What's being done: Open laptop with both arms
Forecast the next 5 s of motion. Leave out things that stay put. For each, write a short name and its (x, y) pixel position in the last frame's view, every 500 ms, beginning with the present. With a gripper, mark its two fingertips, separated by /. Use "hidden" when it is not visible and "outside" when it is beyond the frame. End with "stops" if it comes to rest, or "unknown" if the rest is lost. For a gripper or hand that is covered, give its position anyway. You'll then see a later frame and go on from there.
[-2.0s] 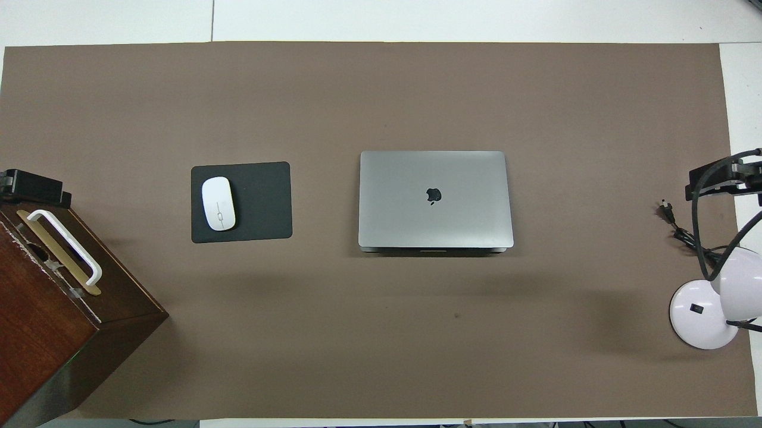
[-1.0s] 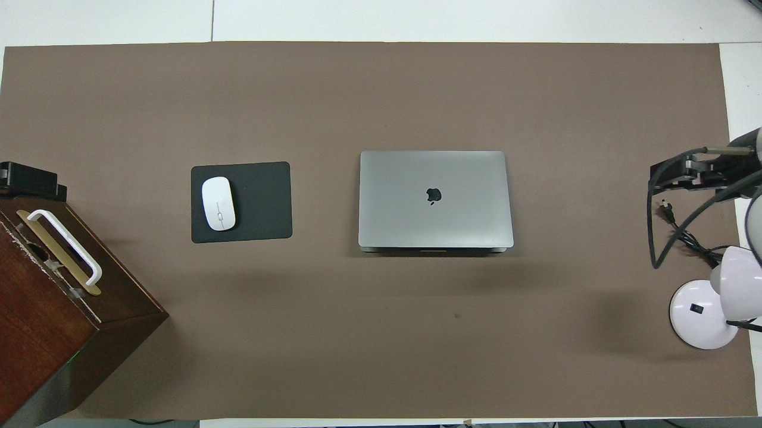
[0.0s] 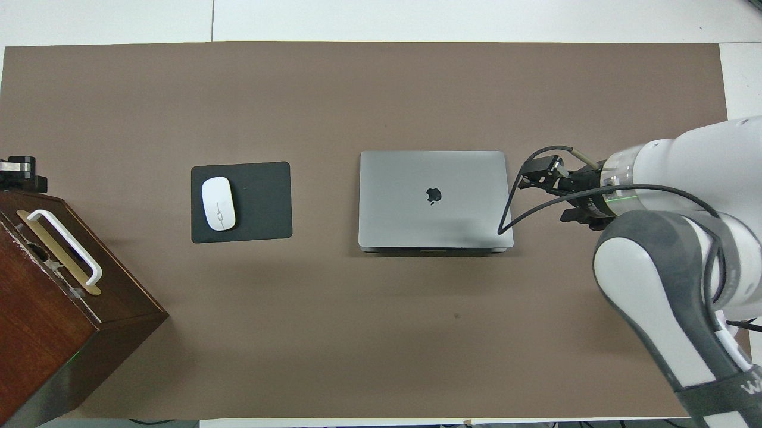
robot's left gripper: (38, 184)/(35, 184) (47, 157)/(47, 157) (116, 162)/(116, 162) (189, 187)/(188, 187) (246, 210)/(245, 210) (289, 232)/(289, 232) (339, 255)/(339, 255) (352, 264)/(352, 264) (360, 249)/(359, 249) (359, 238)/(359, 238) (357, 234)/(357, 233)
robot's right gripper: (562, 213)/(523, 183) (504, 225)/(474, 190) (478, 232)/(455, 192) (482, 252)/(464, 214) (491, 259)/(475, 221) (508, 252)/(492, 213) (509, 247)/(500, 205) (489, 247)/(482, 206) (483, 250)/(478, 210) (478, 252)/(470, 213) (480, 243)/(472, 205)

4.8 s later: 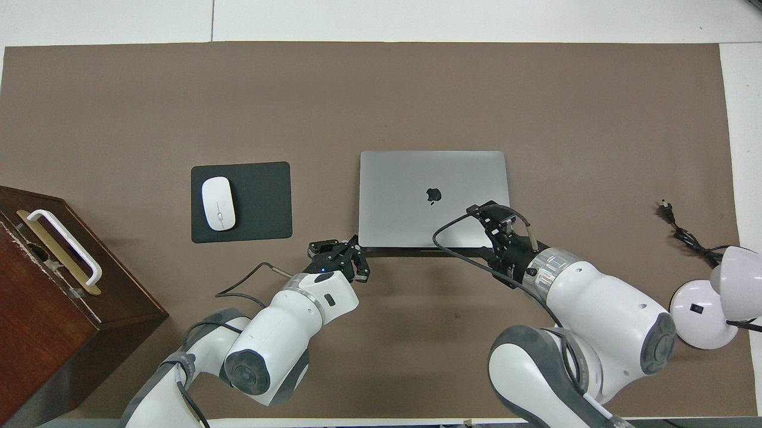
robot's right gripper: (479, 247)/(470, 210) (480, 236)/(471, 199) (471, 245)/(459, 208) (486, 264)/(473, 231) (481, 274)/(469, 240) (479, 267)/(467, 234) (479, 261)/(466, 228) (487, 245)/(476, 211) (473, 257)/(464, 222) (469, 263)/(460, 228) (468, 255)/(458, 221)

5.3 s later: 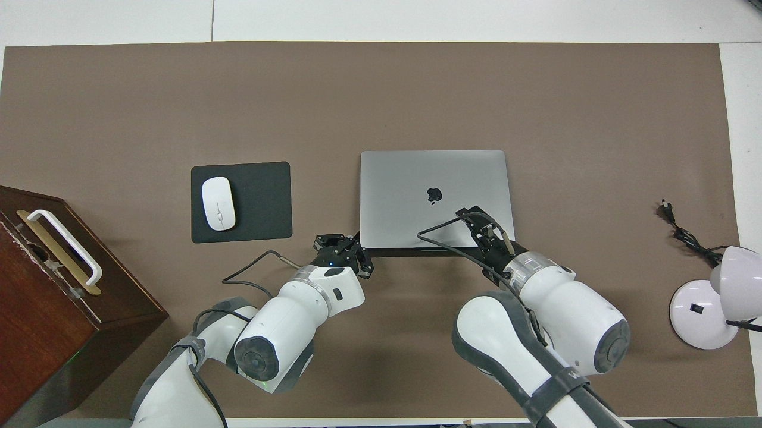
robot's right gripper: (471, 247)/(460, 213) (470, 243)/(458, 209) (464, 231)/(451, 197) (463, 230)/(451, 196) (461, 227)/(449, 193) (461, 226)/(449, 192) (461, 225)/(449, 191) (457, 207)/(446, 172) (454, 198)/(443, 161) (456, 179)/(447, 141) (460, 152)/(452, 112)

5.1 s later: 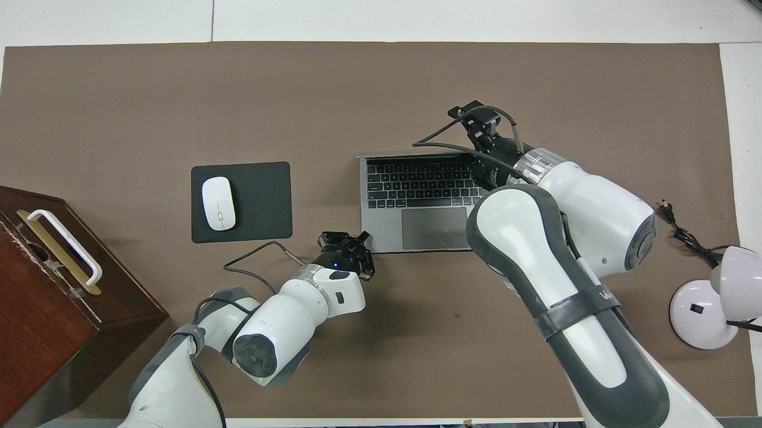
silver laptop: (436, 201) (438, 189) (438, 179) stops
robot's left gripper: (366, 232)/(366, 231) (366, 232)/(366, 231) (366, 232)/(366, 231) (366, 232)/(366, 231) (366, 232)/(366, 231) (366, 232)/(366, 231) (366, 228)/(366, 228) (366, 213)/(366, 213) (356, 203)/(356, 202) (329, 197)/(329, 197) (300, 200)/(271, 190)
robot's right gripper: (460, 151)/(452, 110) (469, 130)/(461, 87) (464, 121)/(454, 78) (456, 108)/(444, 66) (447, 110)/(437, 66) (464, 123)/(458, 69) (524, 153)/(505, 103) (582, 192)/(535, 165) (682, 189)/(624, 183) (694, 189)/(634, 183) (701, 192)/(640, 186)

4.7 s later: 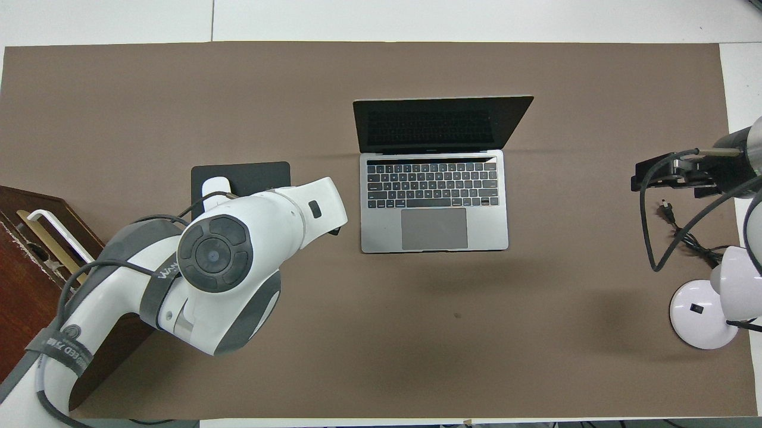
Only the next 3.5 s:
robot's left gripper: (321, 200)/(318, 199) (285, 205)/(240, 191) (259, 225)/(205, 211) (223, 214)/(167, 206) (127, 195)/(65, 199) (77, 184)/(9, 193) (71, 186)/(2, 196) (71, 185)/(2, 194)
robot's right gripper: (696, 188)/(635, 183) (705, 192)/(643, 187) (712, 196)/(650, 190) (721, 196)/(657, 190) (728, 195)/(663, 189) (728, 195)/(663, 189) (749, 200)/(680, 194) (749, 200)/(680, 194)

